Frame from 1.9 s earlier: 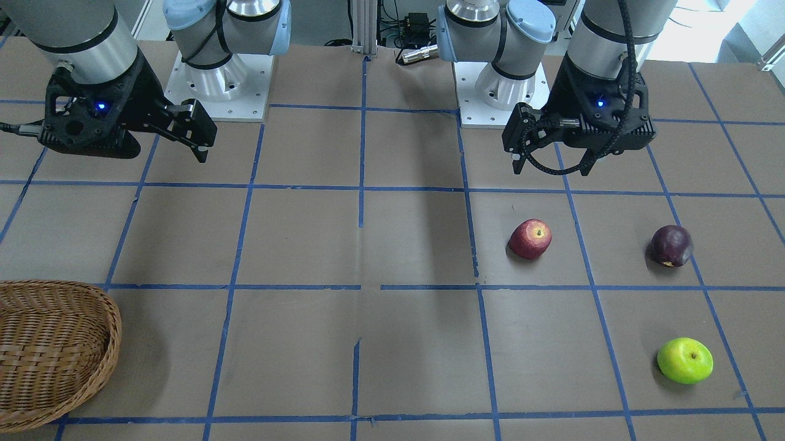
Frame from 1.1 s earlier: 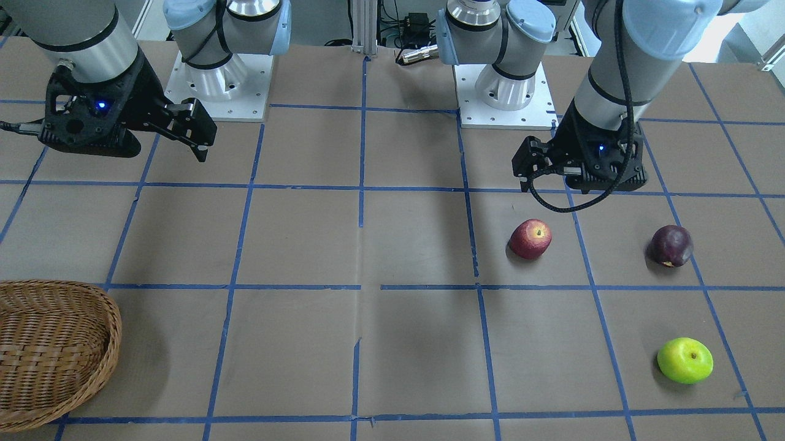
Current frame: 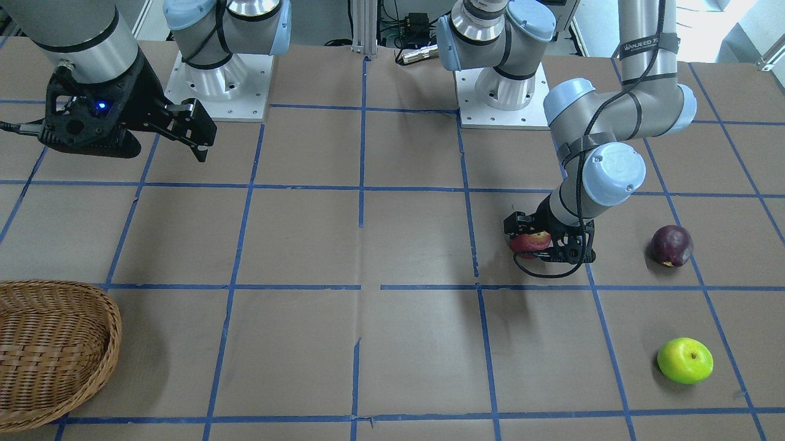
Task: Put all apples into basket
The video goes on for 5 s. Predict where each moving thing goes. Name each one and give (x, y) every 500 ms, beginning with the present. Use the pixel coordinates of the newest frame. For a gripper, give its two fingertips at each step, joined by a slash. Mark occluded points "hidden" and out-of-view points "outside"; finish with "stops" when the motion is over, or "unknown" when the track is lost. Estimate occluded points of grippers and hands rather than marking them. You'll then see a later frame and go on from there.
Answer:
red apple: (530, 239) (530, 241) (526, 244) (460, 267) (400, 287) (383, 287) (369, 288) stops
robot's left gripper: (553, 236)/(512, 234) (549, 240)/(510, 238) (545, 248)/(512, 250) (500, 266)/(466, 274) (410, 281)/(376, 295) (388, 278)/(352, 294) (418, 269)/(374, 283) (545, 270)/(496, 273) (652, 245)/(604, 238) (692, 241)/(649, 223) (692, 264)/(654, 239)
robot's right gripper: (202, 157)/(139, 152) (203, 157)/(139, 152) (203, 157)/(140, 152) (201, 160)/(137, 155) (179, 167)/(116, 159) (174, 170)/(112, 161) (182, 186)/(121, 178) (244, 227)/(188, 215) (331, 263)/(282, 248) (377, 278)/(333, 261) (390, 286)/(348, 271)

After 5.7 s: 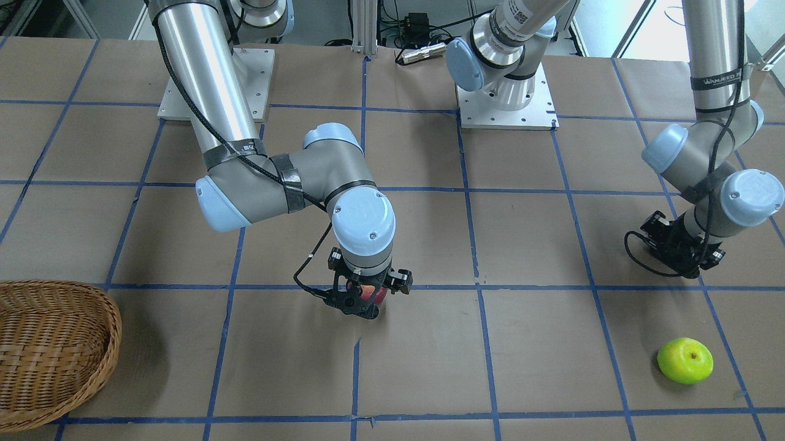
red apple: (369, 288) (302, 277) (235, 266) (158, 260) (47, 270) hidden hidden hidden hidden hidden hidden
robot's left gripper: (682, 262)/(647, 239) (686, 259)/(653, 241) (658, 263)/(622, 248) (574, 263)/(537, 254) (467, 276)/(428, 270) (401, 287)/(365, 282) (385, 283)/(349, 278) (387, 280)/(342, 275) (421, 285)/(372, 281) (533, 290)/(482, 286) (669, 333)/(614, 324)
robot's right gripper: (391, 287)/(350, 273) (383, 286)/(350, 275) (322, 269)/(286, 255) (175, 253)/(131, 241) (30, 259)/outside outside outside outside outside (96, 295)/(41, 283) (247, 275)/(191, 267)

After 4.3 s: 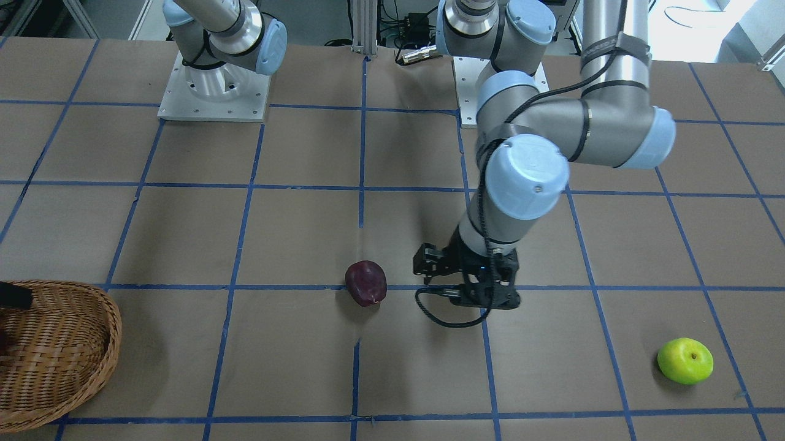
dark purple apple: (364, 282) (364, 282) (364, 282) (364, 282) (364, 282) (364, 282) (338, 282) (281, 282) (162, 286) (29, 292) (12, 308)
green apple: (684, 360) (684, 360) (684, 360) (687, 360) (691, 360) (695, 360) (697, 361) (699, 361) (703, 362) (708, 364) (699, 364)
robot's left gripper: (476, 284)/(426, 280) (609, 311)/(558, 306) (715, 351)/(660, 342) (712, 361)/(661, 353) (716, 365)/(667, 357) (718, 365)/(669, 357) (723, 365)/(675, 357) (726, 365)/(679, 358) (724, 365)/(680, 358) (741, 370)/(691, 363) (743, 365)/(695, 359)
robot's right gripper: (28, 304)/outside (184, 285)/(129, 273) (303, 270)/(248, 265) (370, 272)/(320, 269) (386, 274)/(339, 272) (384, 278)/(339, 276) (383, 284)/(345, 283) (329, 279)/(286, 273) (159, 281)/(115, 264) (61, 288)/(13, 276) (37, 314)/outside

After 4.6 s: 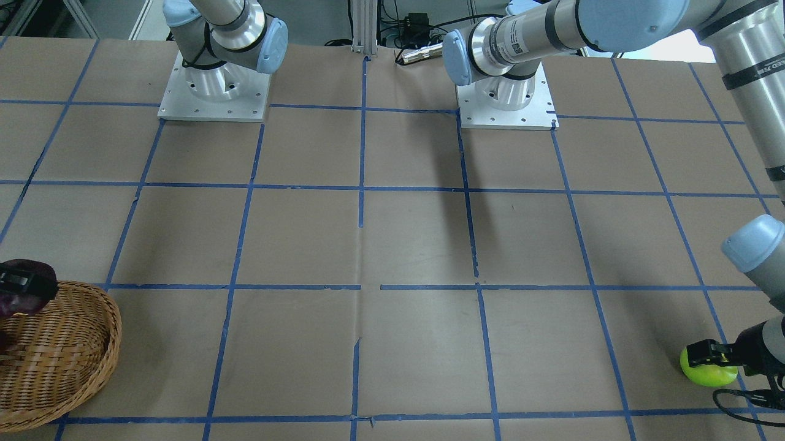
dark purple apple: (14, 293) (11, 311) (9, 328) (8, 342) (12, 344) stops
green apple: (709, 364) (698, 364) (688, 364) (655, 360) (554, 344) (453, 327) (382, 303) (370, 292) (362, 284) stops
robot's left gripper: (743, 370)/(692, 362) (741, 365)/(694, 359) (736, 367)/(693, 361) (681, 361)/(636, 358) (589, 341)/(545, 346) (478, 317)/(435, 330) (400, 288)/(360, 301) (385, 275)/(342, 287) (399, 259)/(350, 264) (487, 214)/(432, 214) (567, 174)/(510, 170)
robot's right gripper: (54, 291)/(7, 280) (36, 316)/outside (30, 336)/outside (25, 346)/outside (21, 347)/outside (16, 313)/outside (41, 284)/outside (100, 275)/(43, 262) (151, 274)/(95, 262) (247, 276)/(195, 262) (342, 279)/(294, 267)

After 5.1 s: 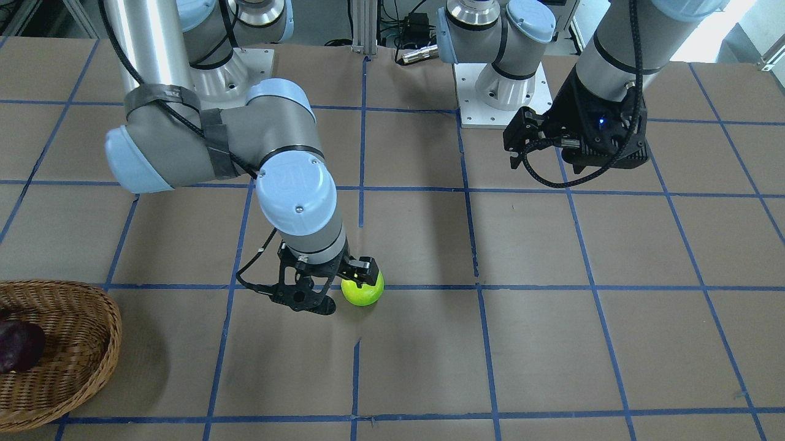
green apple: (362, 284) (362, 284) (362, 284) (357, 289) (353, 293) (247, 299) (124, 305) (47, 312) (49, 319) stops
robot's left gripper: (571, 171)/(514, 166) (579, 172)/(521, 167) (584, 174)/(525, 170) stops
robot's right gripper: (357, 281)/(309, 269) (380, 287)/(335, 276) (381, 289)/(337, 278) (389, 292)/(347, 282) (378, 298)/(337, 289) (256, 302)/(207, 291) (97, 305)/(42, 298) (73, 326)/(20, 320) (75, 332)/(24, 326) (70, 330)/(20, 323) (62, 325)/(6, 317)

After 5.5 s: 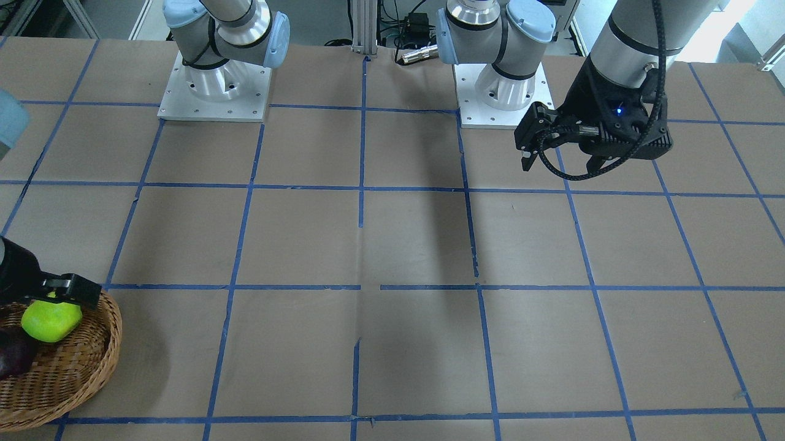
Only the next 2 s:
robot's left gripper: (585, 172)/(526, 167) (585, 171)/(526, 166) (587, 170)/(527, 166) (585, 172)/(525, 169) (558, 171)/(499, 170)
robot's right gripper: (95, 302)/(35, 297) (177, 263)/(114, 256) (209, 185)/(146, 179) (210, 165)/(147, 160) (218, 144)/(157, 140)

